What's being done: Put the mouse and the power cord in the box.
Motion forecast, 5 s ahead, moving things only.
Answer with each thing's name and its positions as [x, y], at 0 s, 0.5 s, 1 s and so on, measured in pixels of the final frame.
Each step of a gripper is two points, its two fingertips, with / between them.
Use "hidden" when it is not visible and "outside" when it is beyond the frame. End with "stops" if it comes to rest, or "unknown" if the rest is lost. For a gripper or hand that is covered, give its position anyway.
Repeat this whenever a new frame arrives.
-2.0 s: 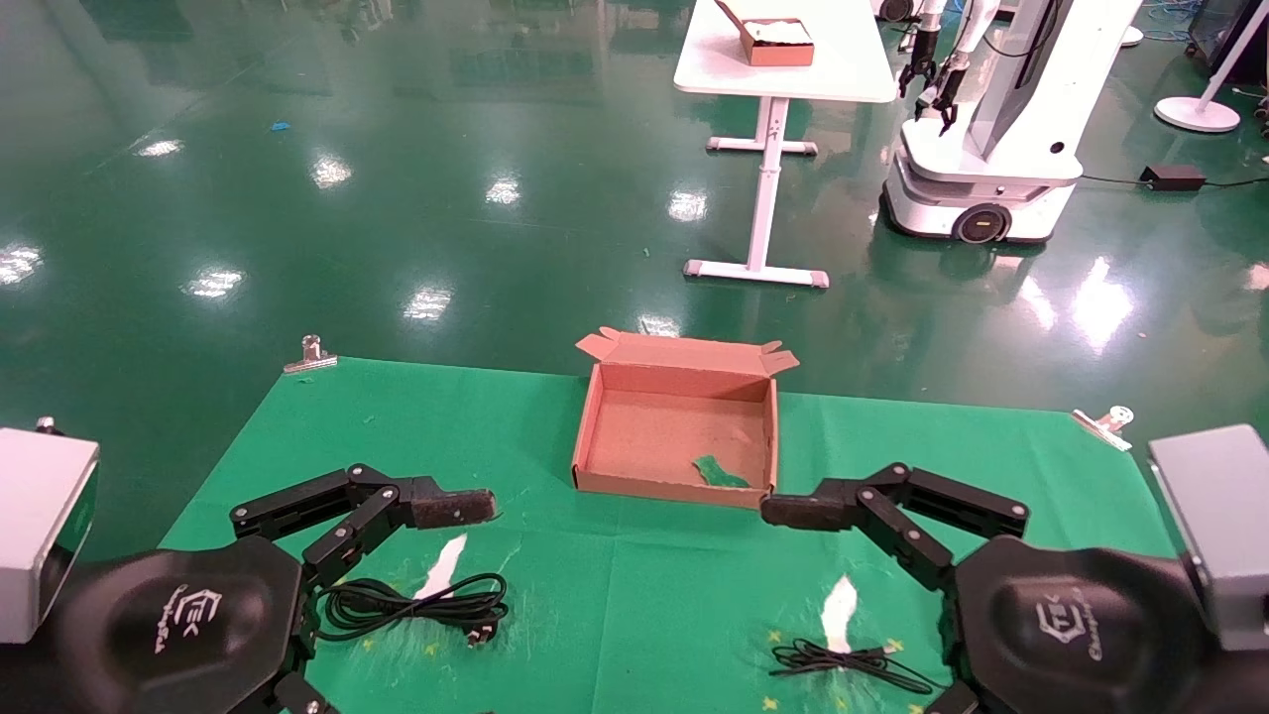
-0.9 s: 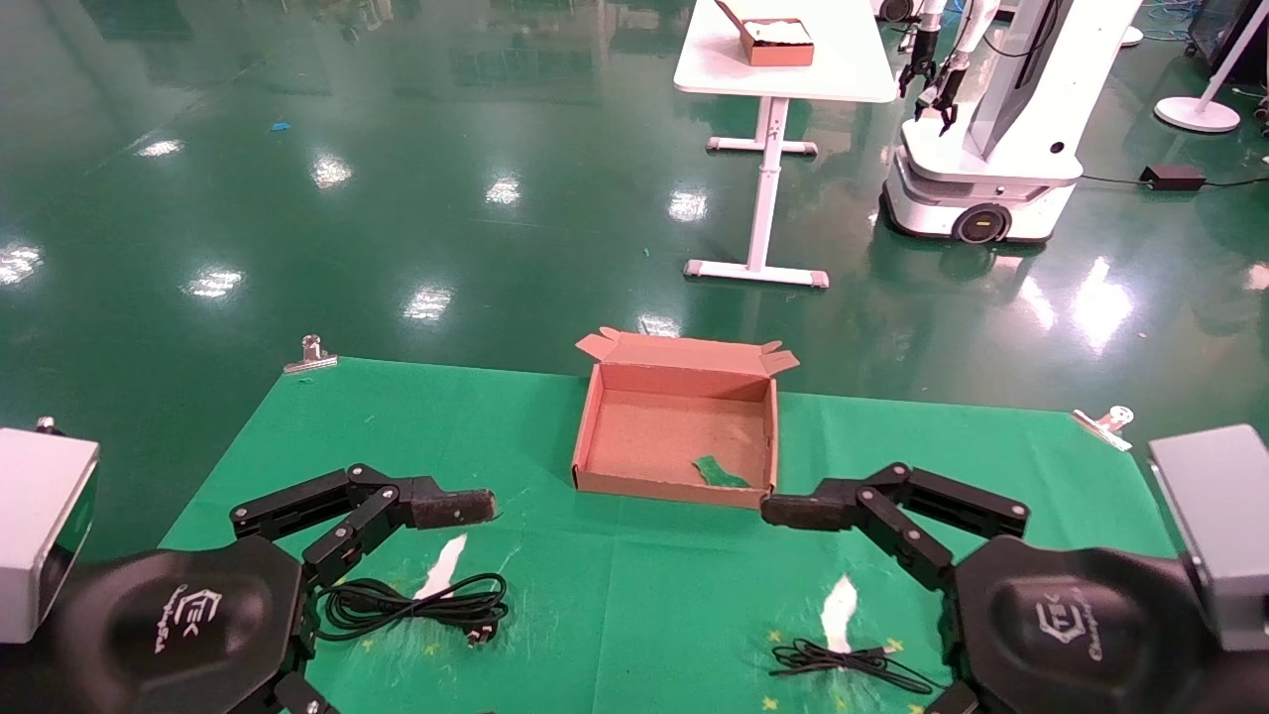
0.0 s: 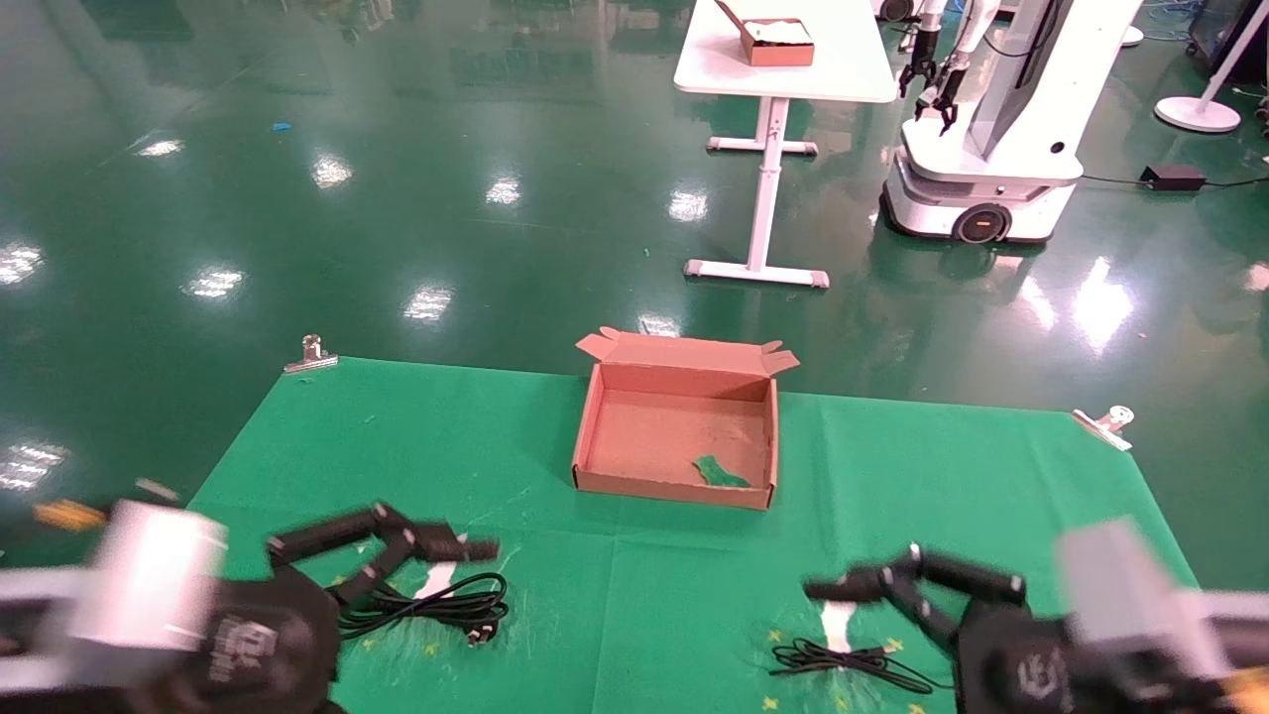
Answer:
black coiled power cord: [410, 607] [410, 607] [410, 607] [410, 607] [410, 607] [410, 607] [410, 607] [411, 606] [412, 603] [414, 593] [435, 570]
robot's left gripper: outside/[471, 618] outside/[422, 610] [402, 665]/[406, 580] [409, 625]/[409, 548] [418, 627]/[418, 551] [418, 626]/[419, 550] [418, 626]/[419, 550] [419, 624]/[419, 552] [422, 615]/[422, 562] [424, 599]/[424, 577] [432, 578]/[432, 567]
robot's right gripper: outside/[810, 583] outside/[845, 606] outside/[856, 599] outside/[858, 600] outside/[885, 668] [873, 711]/[865, 621] [844, 680]/[835, 599] [840, 678]/[832, 600] [838, 669]/[832, 610] [833, 654]/[831, 627] [834, 596]/[834, 589]

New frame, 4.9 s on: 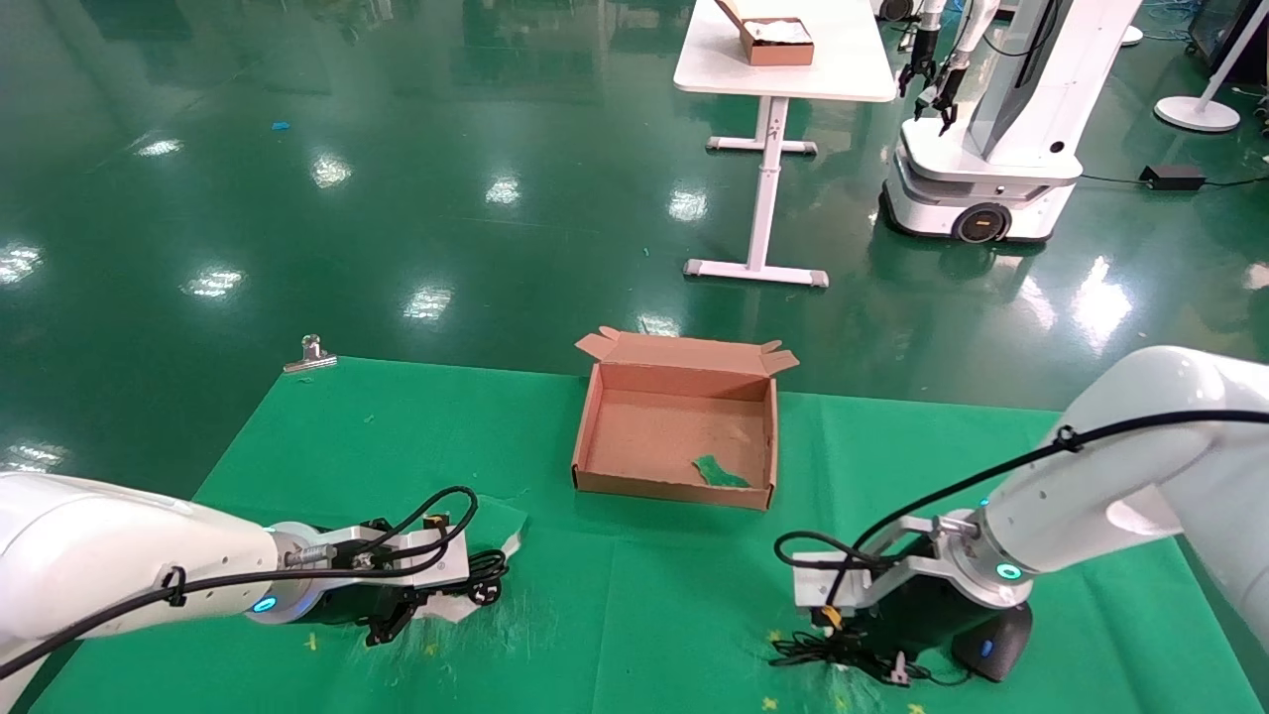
black coiled power cord: [414, 591] [515, 488] [694, 420] [677, 430] [670, 462] stops
black wired mouse: [987, 637] [995, 579] [1003, 545] [994, 500] [895, 451] [793, 430] [702, 396] [690, 404] [697, 423] stops
robot's left gripper: [426, 587]/[426, 576] [538, 486]/[536, 475] [670, 423]/[669, 413] [666, 420]/[666, 408] [521, 361]/[509, 334] [388, 384]/[356, 336] stops
robot's right gripper: [832, 617]/[831, 608] [875, 501]/[874, 495] [959, 440]/[959, 434] [971, 393]/[970, 386] [877, 367]/[875, 361] [724, 331]/[722, 326] [654, 360]/[653, 355] [695, 403]/[694, 397] [691, 407]/[688, 390] [694, 420]/[684, 375] [698, 430]/[683, 365]

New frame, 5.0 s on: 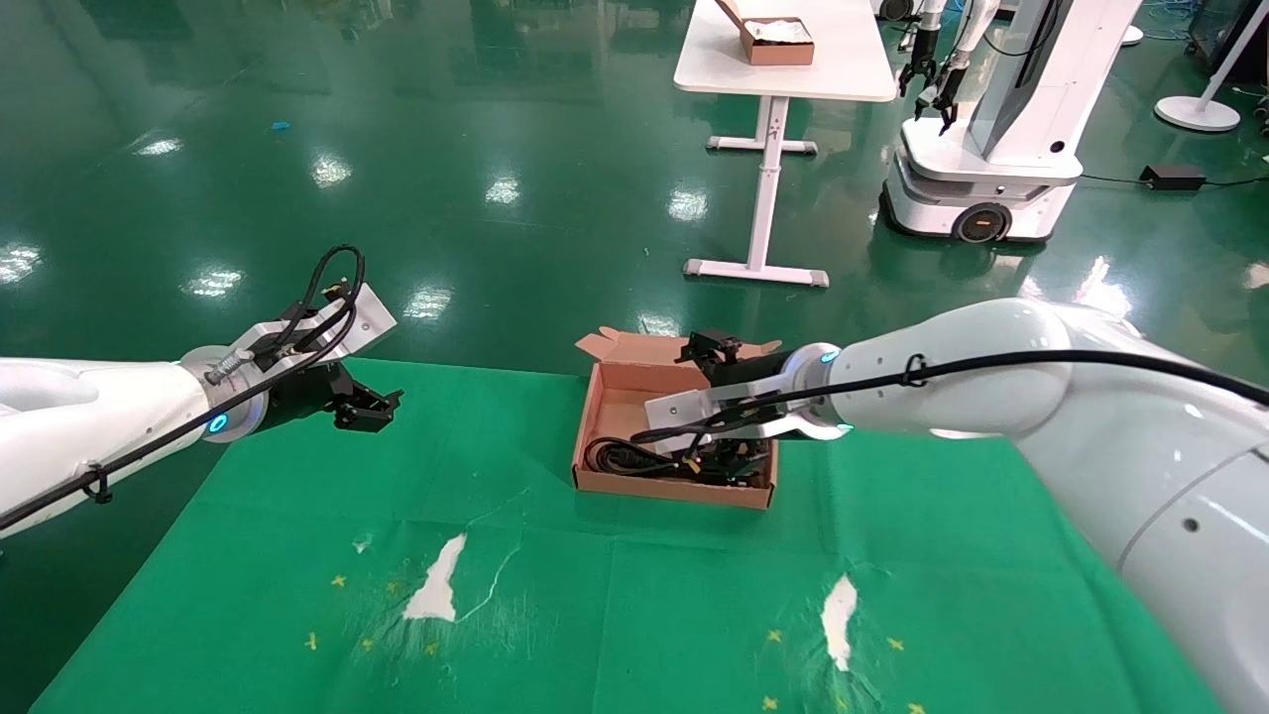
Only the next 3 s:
robot's left gripper: [389, 392]/[348, 331] [389, 396]/[348, 335] [420, 474]/[377, 419] [481, 555]/[441, 497] [529, 600]/[497, 523] [515, 660]/[501, 525] outside/[464, 537]
robot's right gripper: [698, 430]/[683, 365] [679, 477]/[676, 403] [652, 526]/[670, 444] [660, 546]/[690, 454] [717, 599]/[742, 473] [774, 684]/[784, 512] [777, 689]/[786, 514]

